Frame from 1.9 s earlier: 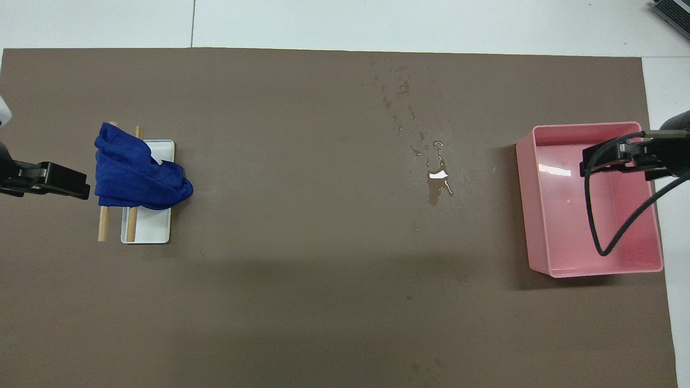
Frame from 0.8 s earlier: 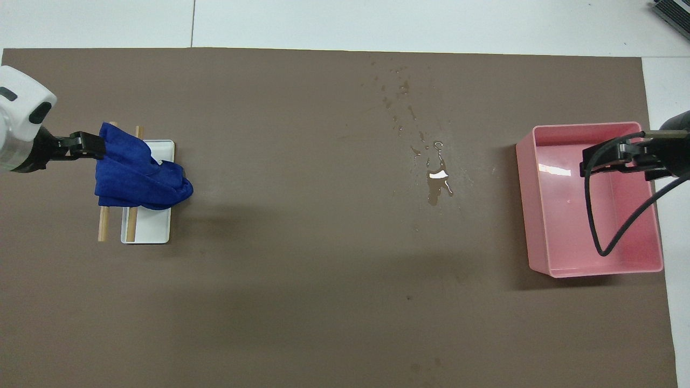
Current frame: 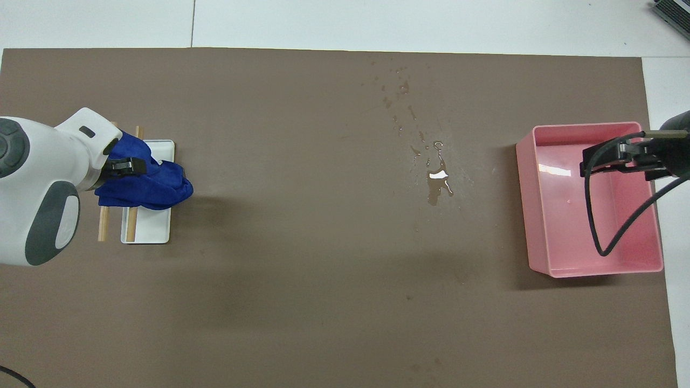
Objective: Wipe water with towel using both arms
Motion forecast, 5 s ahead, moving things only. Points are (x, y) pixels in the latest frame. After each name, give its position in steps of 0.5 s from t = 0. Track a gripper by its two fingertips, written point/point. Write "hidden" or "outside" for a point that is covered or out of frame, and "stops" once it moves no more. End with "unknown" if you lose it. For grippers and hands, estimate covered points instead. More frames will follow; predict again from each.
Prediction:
blue towel: (137, 174) (138, 174) (139, 176) (156, 174) (198, 170) (244, 165) (309, 169) (348, 171) (348, 168) (347, 168) (357, 169)
robot's left gripper: (130, 169)/(81, 176) (130, 171)/(93, 175) (107, 169)/(98, 170) (117, 165)/(109, 168) (154, 153)/(152, 161) (205, 141)/(206, 151) (303, 150)/(303, 160) (338, 148)/(337, 158) (340, 141)/(340, 151) (337, 135)/(336, 153) (262, 87)/(265, 149)
robot's right gripper: (646, 173)/(585, 170) (646, 173)/(585, 170) (655, 173)/(594, 169) (650, 173)/(588, 170) (619, 180)/(561, 168) (531, 186)/(483, 150) (413, 171)/(389, 115) (357, 179)/(337, 124) (357, 180)/(341, 138) (357, 163)/(354, 155) (377, 165)/(373, 157)

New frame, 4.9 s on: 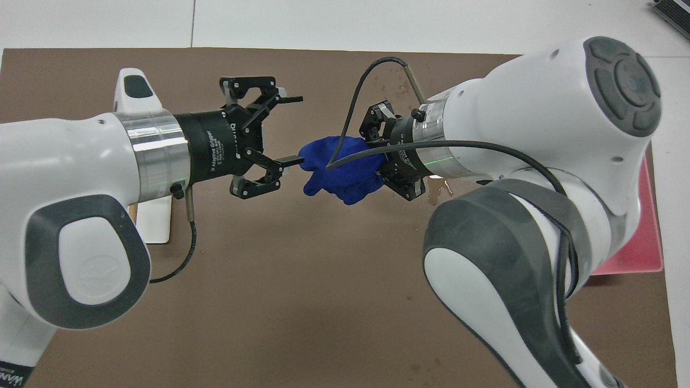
blue towel: (344, 169) (391, 167) (425, 157) (446, 155) (437, 169) (435, 169) (434, 167) (434, 167) (436, 180) (441, 208) (453, 237)
robot's left gripper: (295, 97)/(298, 152) (242, 120)/(214, 166) (159, 169)/(103, 175) (102, 184)/(40, 181) (114, 190)/(53, 187) (100, 188)/(38, 187) stops
robot's right gripper: (368, 165)/(365, 157) (406, 153)/(401, 147) (461, 131)/(455, 127) (454, 152)/(450, 149) (444, 170)/(439, 167) (437, 161)/(433, 158) (435, 152)/(430, 149) (434, 158)/(430, 155) (439, 189)/(435, 186) (451, 244)/(446, 243) (462, 259)/(456, 257)

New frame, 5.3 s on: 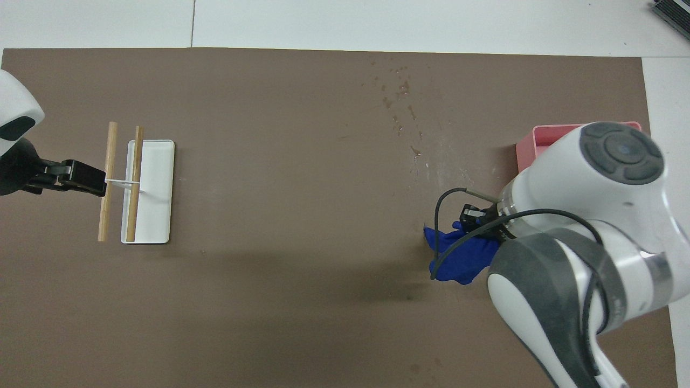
blue towel: (463, 251) (559, 208) (584, 215) (576, 238) (566, 242) stops
robot's left gripper: (97, 189)/(36, 188) (97, 189)/(36, 188) (98, 189)/(36, 188) (97, 176)/(35, 174) (102, 173)/(41, 171) stops
robot's right gripper: (486, 243)/(479, 240) (590, 194)/(583, 191) (627, 216)/(621, 214) (593, 247)/(587, 246) (619, 237)/(587, 230) (652, 187)/(596, 182) (640, 184)/(579, 179) (634, 182)/(572, 179) (645, 190)/(582, 186) stops

